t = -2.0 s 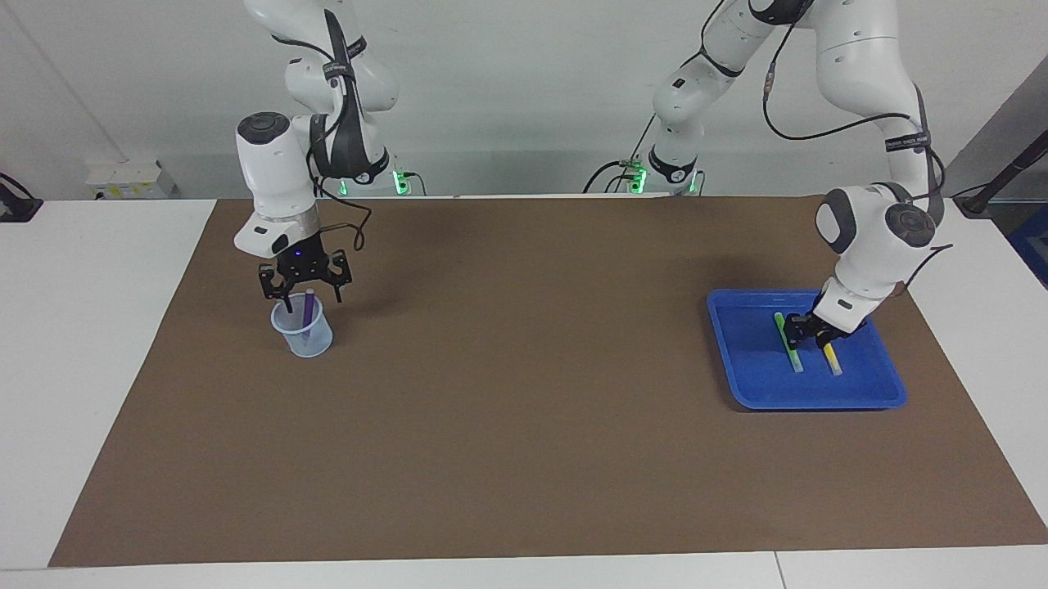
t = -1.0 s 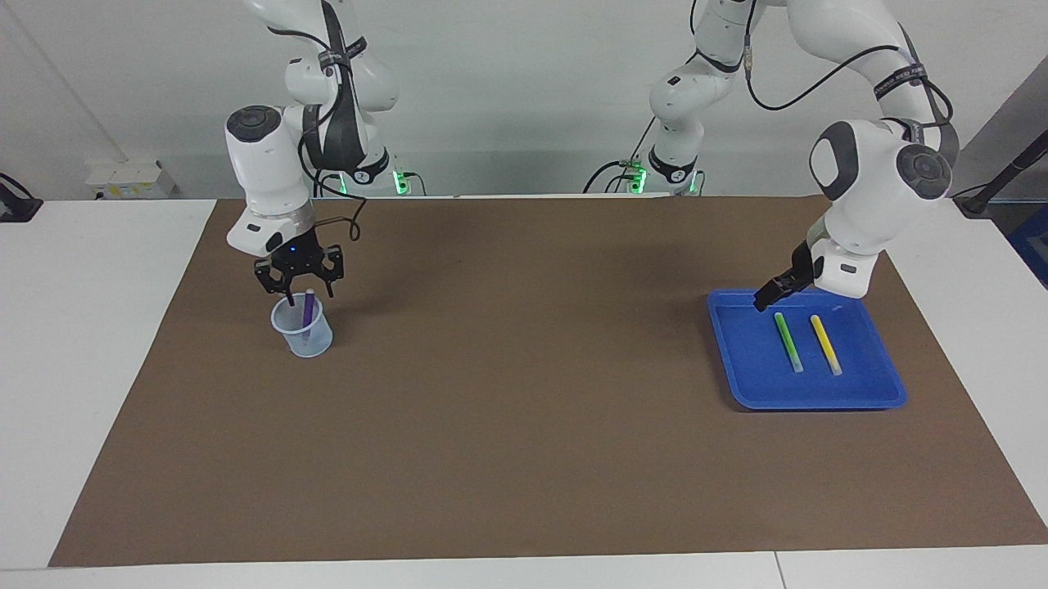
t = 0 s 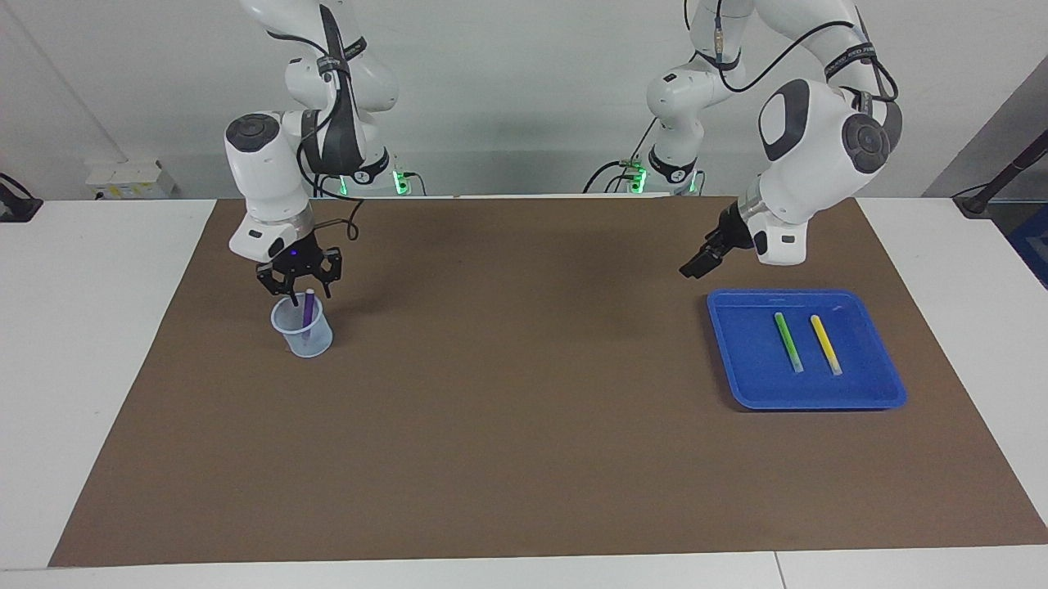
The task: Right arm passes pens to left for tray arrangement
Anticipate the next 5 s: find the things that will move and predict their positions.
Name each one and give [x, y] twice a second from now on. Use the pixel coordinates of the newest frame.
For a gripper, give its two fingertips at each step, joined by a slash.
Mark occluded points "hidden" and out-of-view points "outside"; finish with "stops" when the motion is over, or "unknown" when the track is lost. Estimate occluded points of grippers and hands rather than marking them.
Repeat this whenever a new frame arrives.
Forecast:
purple pen: [308, 321] [308, 321] [310, 320] [311, 319] [307, 314] [297, 302] [294, 283] [336, 269] [389, 254] [424, 238] [454, 221]
robot's left gripper: [684, 273]/[707, 243] [637, 253]/[661, 223] [616, 243]/[639, 212] [616, 245]/[638, 214] [616, 246]/[637, 215] [602, 249]/[620, 217] [597, 253]/[611, 220] [598, 254]/[611, 221] [589, 253]/[601, 220] [577, 250]/[583, 215] [522, 231]/[522, 199]
robot's right gripper: [297, 303]/[327, 296] [303, 300]/[323, 295] [303, 298]/[323, 293] [303, 297]/[313, 294] [300, 292]/[310, 290] [286, 281]/[297, 279] [278, 258]/[289, 255] [320, 243]/[330, 239] [374, 228]/[383, 225] [410, 211]/[417, 209] [436, 195]/[442, 195]

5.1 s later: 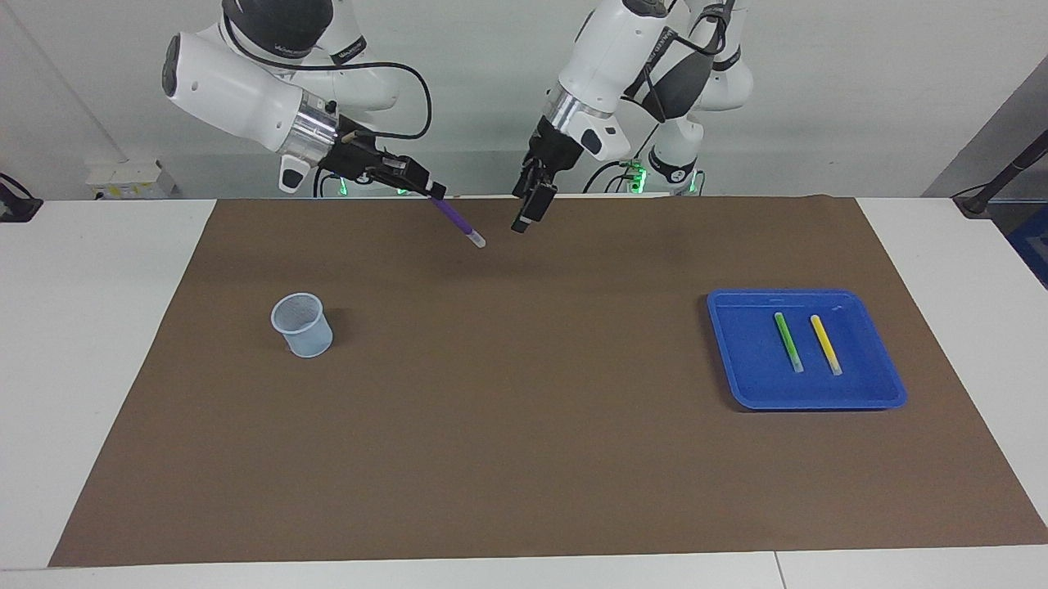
purple pen: [457, 219] [477, 204] [477, 203] [477, 203] [477, 201] [477, 201] [475, 200] [475, 200] [512, 219] [593, 252] [677, 274]
robot's left gripper: [516, 229]/[515, 197] [483, 210]/[477, 179] [481, 212]/[476, 188] [478, 211]/[475, 191] [476, 207]/[475, 199] [476, 206]/[474, 200] [476, 206]/[474, 200] [471, 202]/[470, 196] [505, 223]/[505, 217] [597, 262]/[599, 255] [698, 277]/[702, 272]
robot's right gripper: [439, 194]/[444, 194] [457, 180]/[462, 181] [457, 178]/[463, 179] [456, 176]/[461, 177] [457, 174]/[462, 175] [456, 173]/[462, 174] [456, 173]/[462, 174] [449, 170]/[465, 173] [441, 168]/[465, 171] [414, 188]/[447, 183] [361, 218]/[405, 208]

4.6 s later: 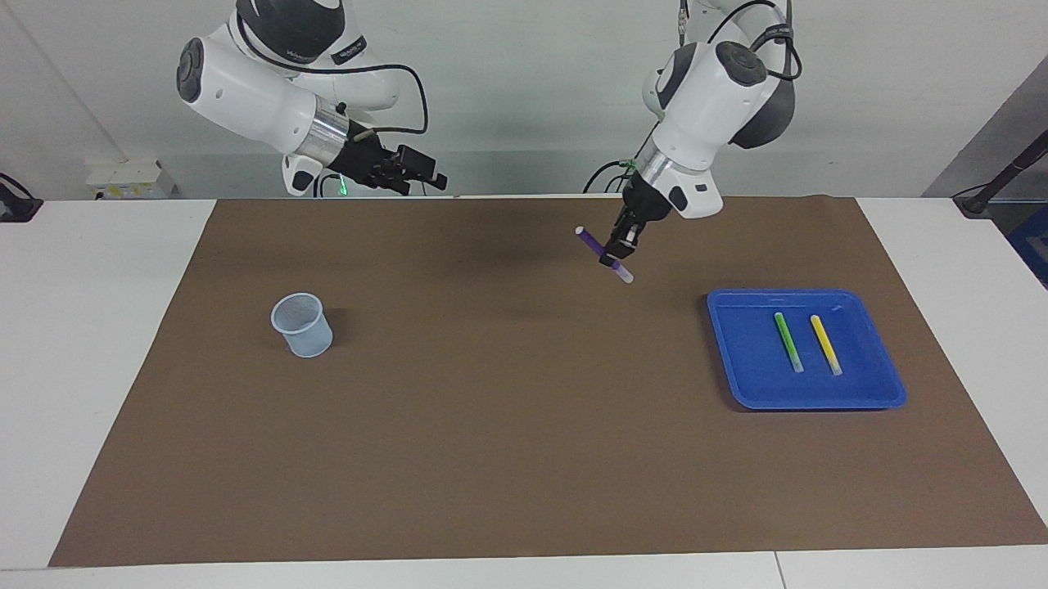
purple pen: [604, 255] [687, 276] [766, 297] [763, 322] [760, 336] [755, 343] stops
robot's left gripper: [609, 264]/[611, 258] [710, 279]/[713, 274] [764, 302]/[771, 300] [759, 328]/[767, 327] [757, 342]/[765, 342] [749, 344]/[771, 344] [748, 332]/[793, 332] [772, 299]/[821, 296] [824, 241]/[874, 231] [844, 202]/[896, 193] [854, 188]/[906, 179]
robot's right gripper: [409, 191]/[444, 185] [354, 222]/[399, 211] [308, 237]/[361, 229] [274, 237]/[331, 231] [246, 236]/[305, 232] [241, 230]/[300, 226] [231, 235]/[289, 232] [231, 236]/[290, 234] [225, 231]/[285, 229] stops

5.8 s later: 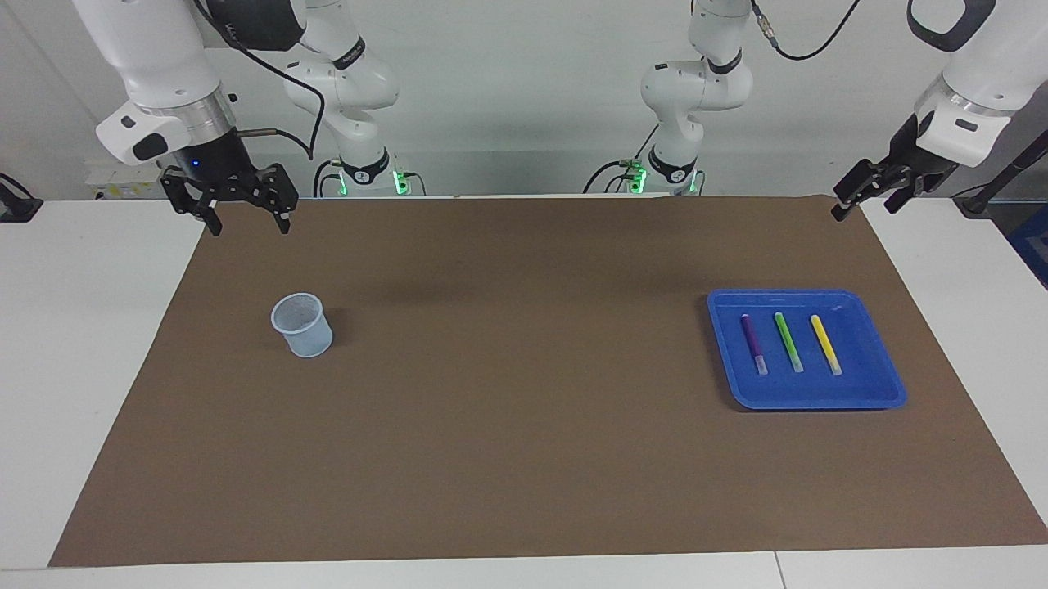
robot's left gripper: [842, 215]/[891, 208] [851, 204]/[900, 197] [854, 200]/[904, 193] stops
robot's right gripper: [221, 231]/[284, 229] [220, 231]/[284, 229] [220, 231]/[284, 229] [220, 230]/[283, 229] [220, 230]/[283, 229] [220, 230]/[283, 229] [220, 230]/[283, 229] [216, 229]/[279, 228] [190, 229]/[253, 228] [179, 227]/[241, 226] [173, 211]/[237, 210]

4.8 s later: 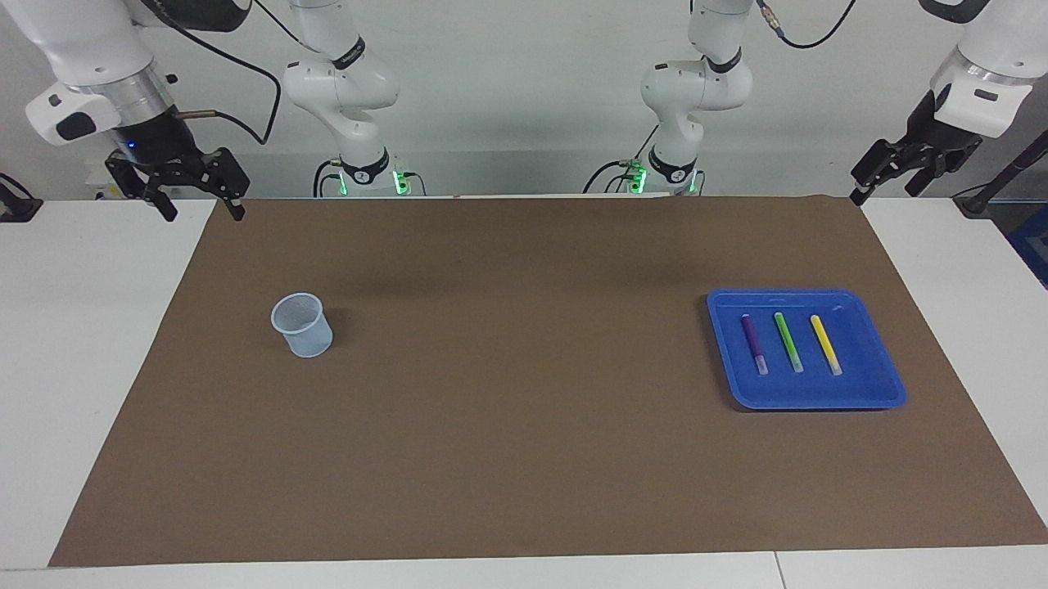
robot's left gripper: [860, 200]/[911, 191] [858, 201]/[909, 192] [854, 201]/[905, 192] [847, 202]/[899, 194] [843, 202]/[896, 195] [846, 202]/[898, 194] [846, 201]/[898, 194] [847, 201]/[899, 193] [847, 200]/[899, 193] [848, 195]/[901, 188] [830, 192]/[886, 188]

